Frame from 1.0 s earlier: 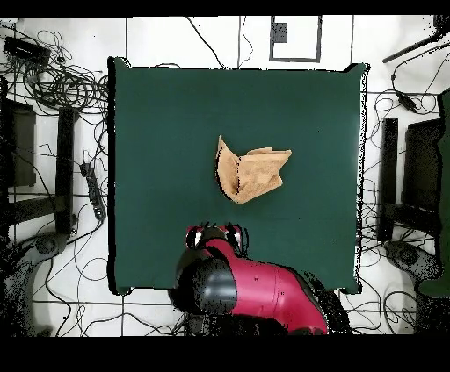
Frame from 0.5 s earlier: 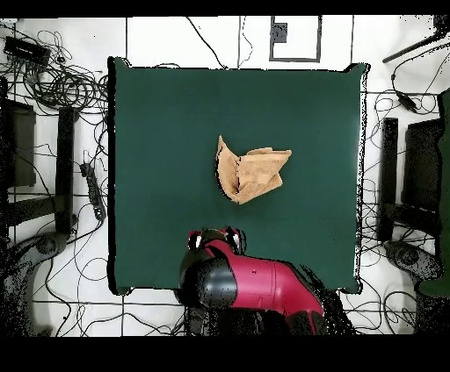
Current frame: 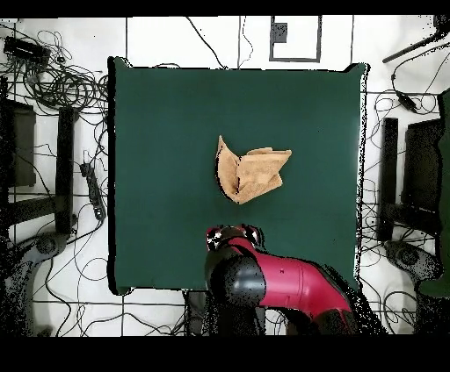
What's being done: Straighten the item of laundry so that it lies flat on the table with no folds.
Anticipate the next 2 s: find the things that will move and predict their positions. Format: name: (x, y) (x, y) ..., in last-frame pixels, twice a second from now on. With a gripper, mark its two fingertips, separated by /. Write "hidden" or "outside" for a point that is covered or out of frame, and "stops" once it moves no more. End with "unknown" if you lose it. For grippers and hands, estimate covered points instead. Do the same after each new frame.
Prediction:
gripper: (225, 226)/(241, 225) (220, 227)/(234, 225) (211, 221)/(225, 219) (206, 211)/(219, 208) (205, 204)/(219, 201)

